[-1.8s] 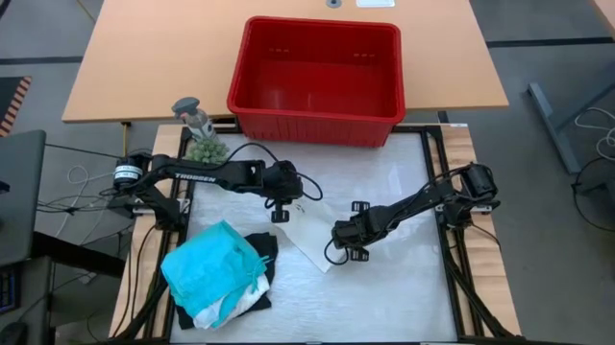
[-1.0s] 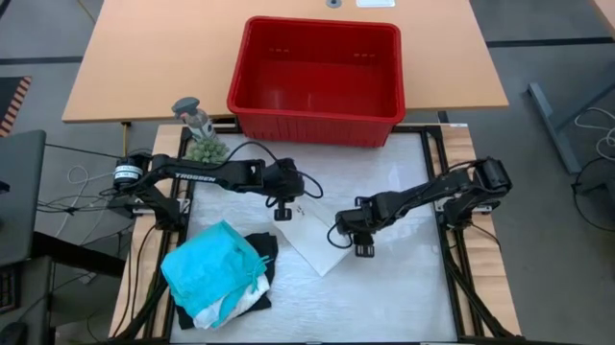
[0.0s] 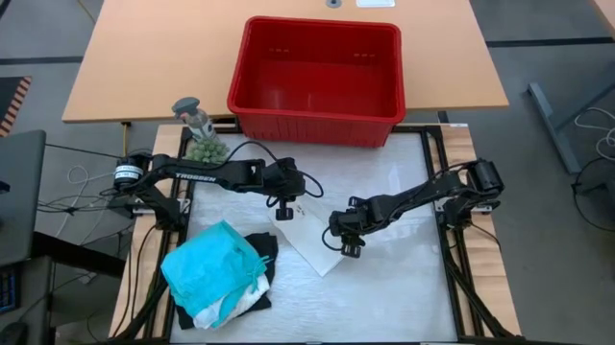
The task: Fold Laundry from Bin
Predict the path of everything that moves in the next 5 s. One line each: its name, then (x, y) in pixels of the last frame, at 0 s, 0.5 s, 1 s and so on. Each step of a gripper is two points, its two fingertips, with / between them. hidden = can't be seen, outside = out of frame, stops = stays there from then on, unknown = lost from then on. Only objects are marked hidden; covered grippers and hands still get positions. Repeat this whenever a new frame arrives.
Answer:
white pants: (315, 231) (315, 231) (313, 232) (309, 234) (305, 233) (304, 234) (304, 235) (304, 235) (307, 239) (310, 244) (311, 246)
robot's left gripper: (302, 193)/(302, 193) (302, 193)/(302, 193) (304, 189)/(304, 189) (298, 188)/(298, 188) (293, 187)/(293, 187) (284, 201)/(284, 201) (281, 206)/(280, 209) (282, 197)/(278, 208) (279, 216)/(277, 223) (285, 231)/(281, 238) (285, 230)/(282, 238)
robot's right gripper: (344, 238)/(346, 225) (350, 230)/(350, 229) (346, 231)/(346, 231) (331, 240)/(331, 240) (319, 248)/(319, 248) (318, 251)/(318, 250) (320, 251)/(320, 250) (319, 250)/(319, 249) (321, 243)/(321, 243) stops

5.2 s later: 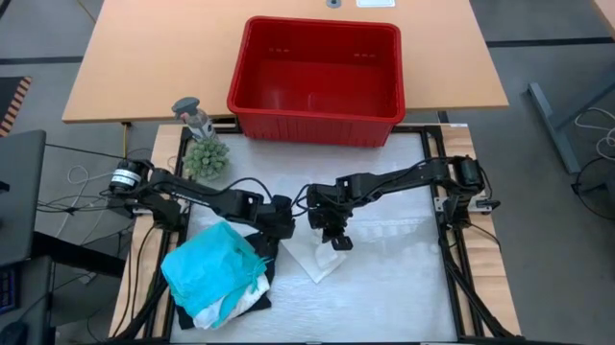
white pants: (311, 246) (311, 246) (311, 246) (315, 234) (329, 210) (372, 166) (374, 193) (367, 205) (366, 207) (365, 207) (355, 201)
robot's left gripper: (288, 231)/(286, 238) (285, 233)/(283, 240) (283, 229)/(282, 234) (284, 217)/(284, 217) (299, 158)/(299, 158) (290, 142)/(290, 142) (320, 175)/(319, 181) (339, 178)/(336, 194) (337, 192)/(334, 208) (337, 191)/(336, 201) (330, 169)/(330, 169)
robot's right gripper: (323, 242)/(322, 241) (323, 242)/(323, 241) (323, 242)/(323, 241) (337, 237)/(337, 237) (367, 173)/(367, 173) (383, 154)/(383, 154) (372, 185)/(372, 185) (371, 193)/(371, 193) (371, 191)/(371, 191) (371, 192)/(371, 192) (379, 176)/(379, 176)

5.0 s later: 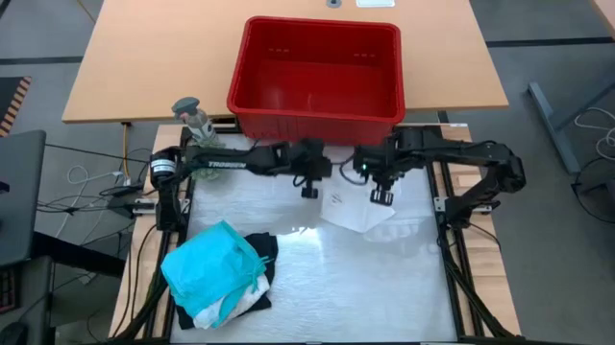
white pants: (355, 201) (341, 164) (333, 174) (326, 219) (322, 241) (318, 244) (315, 245) (316, 243) (318, 240) (319, 236) (322, 226)
robot's left gripper: (330, 169)/(330, 169) (314, 114)/(314, 114) (292, 170)/(292, 170) (279, 225)/(279, 225) (273, 255)/(273, 255) (278, 252)/(278, 253) (280, 252)/(280, 253) (284, 247)/(283, 248) (286, 245)/(285, 246) (289, 244)/(289, 245) (292, 240)/(291, 241)
robot's right gripper: (379, 176)/(379, 176) (391, 133)/(391, 133) (372, 179)/(372, 179) (372, 253)/(372, 253) (372, 262)/(371, 257) (346, 232)/(350, 222) (348, 229)/(354, 221) (355, 222)/(355, 222) (353, 225)/(364, 218) (356, 227)/(356, 227) (372, 205)/(372, 205)

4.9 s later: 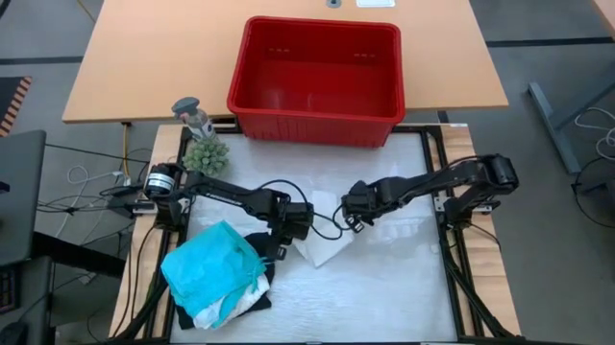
white pants: (321, 229) (326, 226) (330, 227) (333, 226) (334, 225) (337, 220) (334, 225) (332, 227) (332, 226) (331, 225) (329, 222)
robot's left gripper: (291, 241)/(291, 242) (292, 241)/(292, 242) (287, 240)/(287, 241) (294, 240)/(294, 241) (292, 235)/(292, 237) (300, 224)/(300, 226) (289, 236)/(287, 244) (327, 201)/(327, 208) (317, 203)/(317, 209) (309, 194)/(309, 199) (311, 196)/(312, 200)
robot's right gripper: (367, 210)/(367, 209) (368, 224)/(372, 220) (384, 226)/(395, 216) (369, 227)/(376, 221) (373, 231)/(378, 227) (374, 231)/(379, 227) (374, 232)/(379, 227) (374, 233)/(379, 229) (374, 233)/(379, 229) (375, 234)/(380, 230) (369, 225)/(373, 218)

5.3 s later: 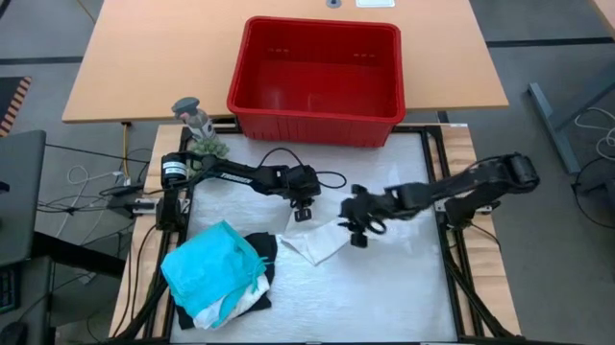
robot's left gripper: (311, 196)/(312, 200) (311, 196)/(311, 201) (310, 197)/(311, 201) (310, 197)/(311, 201) (314, 195)/(314, 199) (314, 195)/(314, 200) (314, 195)/(314, 199) (314, 195)/(314, 199) (314, 195)/(314, 199) (317, 191)/(317, 197) (307, 209)/(304, 217)
robot's right gripper: (338, 225)/(338, 217) (320, 235)/(317, 223) (318, 236)/(315, 227) (321, 231)/(321, 231) (330, 233)/(327, 225) (330, 233)/(327, 223) (334, 229)/(334, 229) (342, 239)/(341, 238) (371, 261)/(369, 258) (373, 270)/(372, 267) (358, 279)/(358, 278)

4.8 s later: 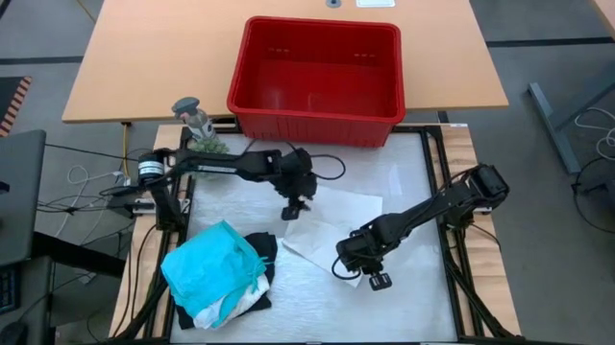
robot's left gripper: (312, 201)/(311, 210) (314, 202)/(309, 211) (291, 179)/(290, 189) (262, 220)/(257, 230) (264, 224)/(256, 236) (278, 235)/(270, 244) (292, 239)/(283, 248) (292, 240)/(284, 249) (289, 244)/(288, 246) stops
robot's right gripper: (365, 274)/(364, 271) (369, 279)/(369, 278) (389, 216)/(388, 213) (378, 241)/(377, 237) (350, 281)/(348, 266) (341, 295)/(341, 281) (338, 296)/(340, 282) (339, 297)/(341, 283) (339, 298)/(341, 285) (351, 293)/(354, 281) (350, 287)/(353, 274)

